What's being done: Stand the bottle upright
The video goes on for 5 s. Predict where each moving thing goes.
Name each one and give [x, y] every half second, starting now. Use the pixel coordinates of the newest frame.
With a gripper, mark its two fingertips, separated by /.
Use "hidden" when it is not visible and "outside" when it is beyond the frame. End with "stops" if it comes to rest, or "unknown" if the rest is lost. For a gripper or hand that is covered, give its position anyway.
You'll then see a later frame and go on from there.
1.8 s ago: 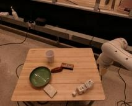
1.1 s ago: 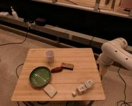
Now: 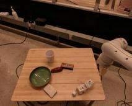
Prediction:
robot's right gripper: [101, 75]/[98, 63] [101, 75]/[98, 63] [101, 75]/[98, 63] [98, 76]/[95, 63] [84, 84]/[78, 72] [83, 89]/[76, 76] [86, 99]/[79, 87] [87, 98]/[79, 85] [90, 97]/[82, 85] [91, 96]/[83, 84] [89, 94]/[82, 83]

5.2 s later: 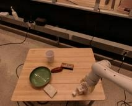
clear plastic bottle with white cap: [84, 88] [84, 88] [83, 87] [81, 87] [79, 87] [79, 87] [79, 87] [79, 87] [80, 88] [80, 89] [80, 90]
robot's right gripper: [89, 93]/[81, 82] [88, 93]/[80, 82] [86, 92]/[79, 81] [81, 92]/[74, 82] [80, 92]/[74, 82] [80, 92]/[74, 81] [79, 92]/[72, 82] [80, 93]/[73, 82] [81, 94]/[74, 83] [79, 93]/[75, 86] [81, 94]/[77, 87]

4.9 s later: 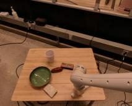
clear plastic bottle with white cap: [81, 90] [80, 89] [77, 86] [86, 84] [95, 88] [97, 88] [97, 86] [96, 85] [96, 86] stops
robot's right gripper: [81, 93]/[77, 87] [79, 92]/[75, 86] [77, 88]/[74, 81] [87, 88]/[87, 79] [96, 92]/[96, 83] [100, 93]/[100, 84] [99, 90]/[99, 82] [99, 89]/[98, 81] [98, 89]/[97, 81] [98, 89]/[97, 81] [99, 90]/[97, 80]

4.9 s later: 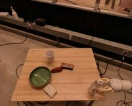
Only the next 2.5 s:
robot's right gripper: [98, 90]/[97, 81] [100, 94]/[98, 78] [101, 94]/[98, 78] stops

